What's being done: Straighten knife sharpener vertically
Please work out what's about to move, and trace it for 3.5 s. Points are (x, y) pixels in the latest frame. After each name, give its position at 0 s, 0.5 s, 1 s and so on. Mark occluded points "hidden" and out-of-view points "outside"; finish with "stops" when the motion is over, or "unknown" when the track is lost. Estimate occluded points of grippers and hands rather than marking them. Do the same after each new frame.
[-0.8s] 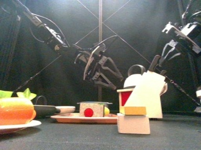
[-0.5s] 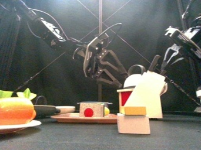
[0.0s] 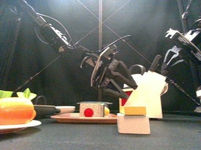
wooden knife block with utensils: (147, 94) (147, 94) (146, 94) (145, 94) (147, 93) (150, 93) (153, 93) (154, 93)
robot's left gripper: (123, 84) (122, 88) (119, 92) (117, 93) (120, 91) (121, 90) (123, 88) (115, 83)
robot's right gripper: (169, 65) (172, 65) (172, 72) (168, 73) (170, 65) (168, 61) (166, 56) (174, 52)

